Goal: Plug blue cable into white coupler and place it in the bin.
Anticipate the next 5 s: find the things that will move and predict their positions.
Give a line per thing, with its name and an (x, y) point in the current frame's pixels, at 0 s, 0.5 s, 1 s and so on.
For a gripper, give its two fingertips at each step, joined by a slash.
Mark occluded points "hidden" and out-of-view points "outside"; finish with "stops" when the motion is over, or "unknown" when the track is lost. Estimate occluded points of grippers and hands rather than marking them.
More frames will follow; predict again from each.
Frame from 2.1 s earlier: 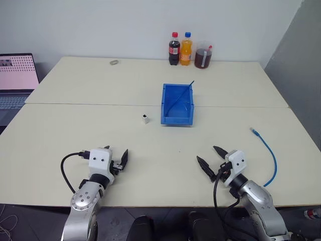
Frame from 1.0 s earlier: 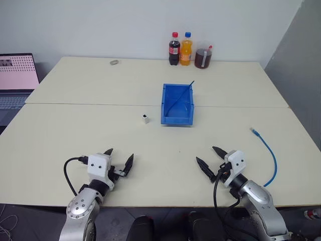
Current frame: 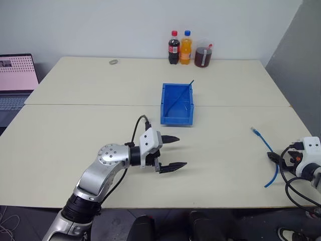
blue ethernet cable: (272, 152) (274, 153) (239, 153) (205, 152) (186, 152) (179, 153) (185, 149) (200, 132) (213, 114) (217, 111) (222, 107)
left gripper: (180, 139)/(188, 163) (183, 136)/(190, 160) (149, 149)/(159, 168) (138, 149)/(148, 167) (138, 147)/(148, 165) (143, 151)/(149, 162) (151, 155)/(153, 159) (161, 147)/(163, 150) (168, 137)/(170, 140) (169, 136)/(171, 139) (170, 135)/(172, 138)
right gripper: (267, 153)/(287, 151) (272, 154)/(276, 153) (236, 153)/(237, 151) (205, 159)/(206, 151) (194, 169)/(193, 152) (188, 171)/(189, 150) (186, 170)/(189, 150) (180, 158)/(187, 143) (175, 136)/(183, 129) (172, 134)/(178, 129) (169, 131)/(173, 129)

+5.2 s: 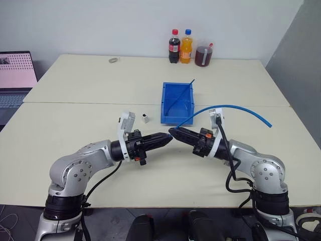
blue ethernet cable: (224, 106) (223, 106) (222, 107) (222, 109) (221, 110) (221, 111) (221, 113) (225, 121) (227, 143) (209, 148) (190, 161)
white coupler: (145, 118) (145, 118) (146, 118) (146, 118) (146, 118) (145, 117) (145, 117) (146, 128) (153, 158) (154, 166) (154, 167)
left gripper: (171, 135)/(173, 138) (168, 135)/(174, 144) (152, 132)/(162, 142) (132, 128)/(146, 139) (137, 117)/(151, 128) (142, 112)/(153, 121) (145, 113)/(152, 119) (150, 126)/(154, 132) (161, 159)/(162, 166) (162, 166)/(162, 174) (162, 167)/(162, 175)
right gripper: (168, 131)/(171, 129) (168, 131)/(171, 129) (170, 131)/(172, 129) (171, 132)/(174, 130) (170, 133)/(172, 130) (169, 134)/(172, 131) (170, 135)/(173, 133) (176, 143)/(178, 140) (181, 158)/(182, 154) (167, 155)/(168, 150) (152, 165)/(154, 161)

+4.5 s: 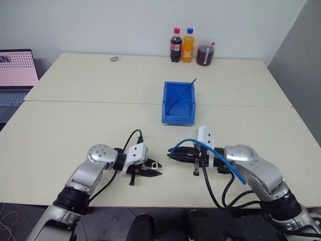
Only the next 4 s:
blue ethernet cable: (209, 148) (190, 161) (183, 166) (177, 170) (174, 175) (170, 180) (170, 150) (170, 110) (169, 70)
white coupler: (154, 166) (154, 167) (153, 168) (153, 170) (153, 171) (153, 173) (161, 156) (170, 133) (180, 110)
left gripper: (162, 166)/(162, 174) (162, 167)/(162, 175) (161, 168)/(162, 176) (161, 169)/(161, 177) (160, 171)/(161, 178) (160, 172)/(160, 180) (156, 156)/(159, 165) (151, 135)/(156, 146) (146, 115)/(154, 128)
right gripper: (167, 155)/(168, 150) (152, 165)/(154, 161) (151, 166)/(152, 162) (149, 167)/(150, 162) (148, 168)/(150, 164) (147, 170)/(149, 166) (154, 151)/(156, 147) (161, 126)/(164, 122) (169, 100)/(172, 97)

